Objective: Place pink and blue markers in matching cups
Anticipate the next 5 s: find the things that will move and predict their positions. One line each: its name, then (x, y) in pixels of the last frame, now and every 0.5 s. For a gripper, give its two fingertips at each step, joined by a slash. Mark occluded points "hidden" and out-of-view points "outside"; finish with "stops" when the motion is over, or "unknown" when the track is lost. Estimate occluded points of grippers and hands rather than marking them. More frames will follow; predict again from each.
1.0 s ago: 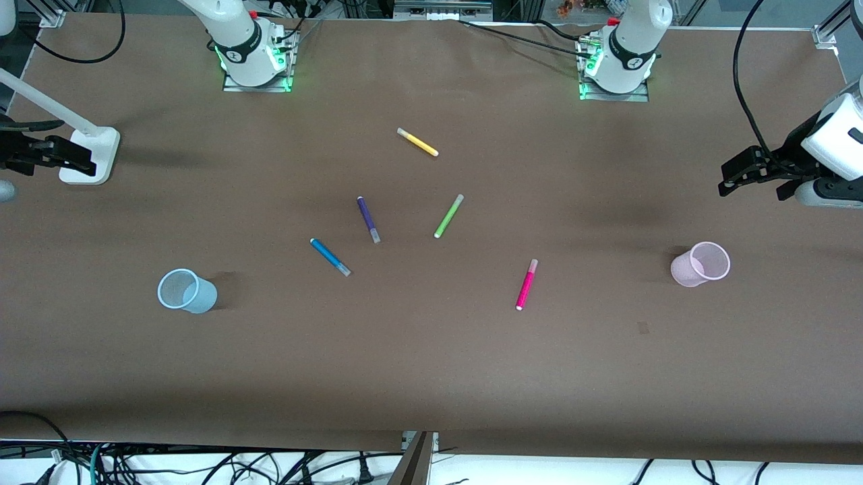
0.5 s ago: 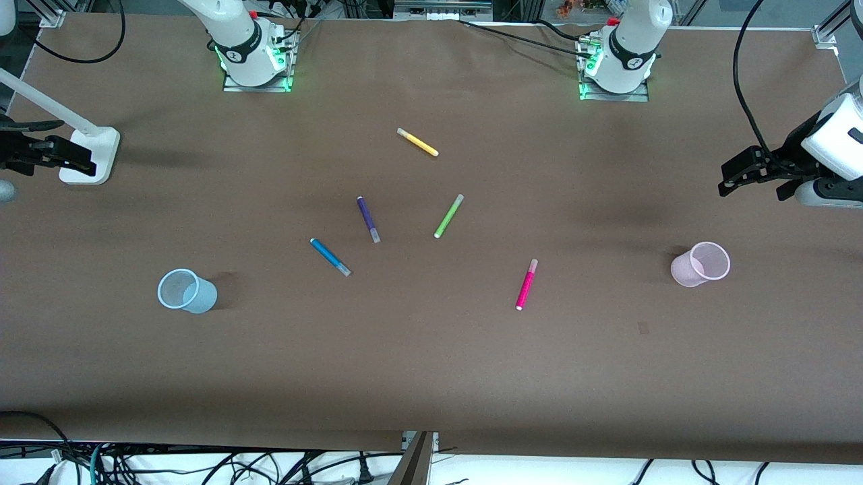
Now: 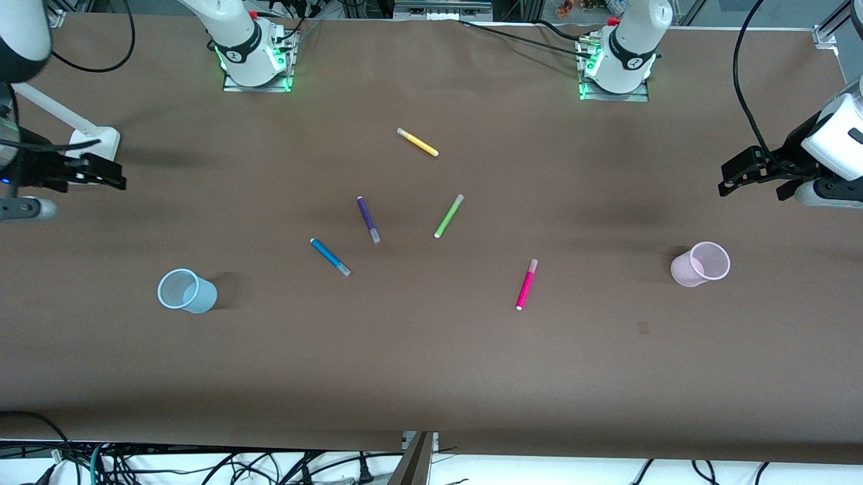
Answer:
blue marker: (330, 257) (330, 257) (330, 257) (330, 257) (330, 257) hidden hidden hidden (249, 279) (225, 286) (193, 284)
pink marker: (527, 284) (527, 284) (527, 284) (527, 284) (527, 284) (528, 285) (529, 286) (530, 287) (562, 277) (650, 253) hidden
robot's left gripper: (721, 191)/(775, 195) (714, 191)/(767, 195) (639, 217)/(686, 228) (568, 260)/(606, 271) (529, 257)/(564, 266) (525, 265)/(555, 272) (524, 265)/(547, 269) (525, 267)/(534, 269) (548, 263)/(554, 264) (652, 224)/(660, 226) (749, 221)/(756, 226)
robot's right gripper: (67, 187)/(121, 185) (140, 224)/(186, 217) (204, 255)/(248, 244) (274, 266)/(311, 250) (300, 270)/(332, 251) (314, 277)/(345, 258) (322, 276)/(343, 262) (331, 274)/(336, 270) (279, 285)/(285, 280) (230, 292)/(234, 286) (199, 292)/(202, 285)

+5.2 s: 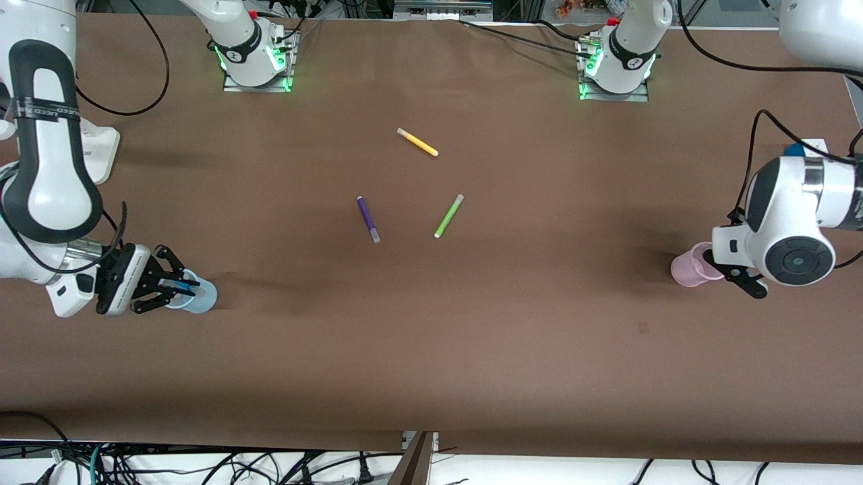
robot's left gripper: (752, 225)/(759, 230) (752, 228)/(758, 233) (741, 227)/(748, 232) (724, 225)/(747, 244) (695, 225)/(739, 248) (676, 207)/(726, 220) (675, 193)/(727, 200) (685, 186)/(736, 190) (693, 184)/(744, 192) (698, 182)/(749, 189) (699, 178)/(750, 186)
robot's right gripper: (193, 293)/(196, 286) (198, 299)/(200, 292) (190, 293)/(192, 286) (190, 294)/(192, 287) (189, 295)/(191, 286) (164, 314)/(179, 276) (154, 318)/(173, 278) (142, 280)/(172, 251) (97, 204)/(145, 191) (81, 149)/(133, 146) (67, 133)/(121, 131)

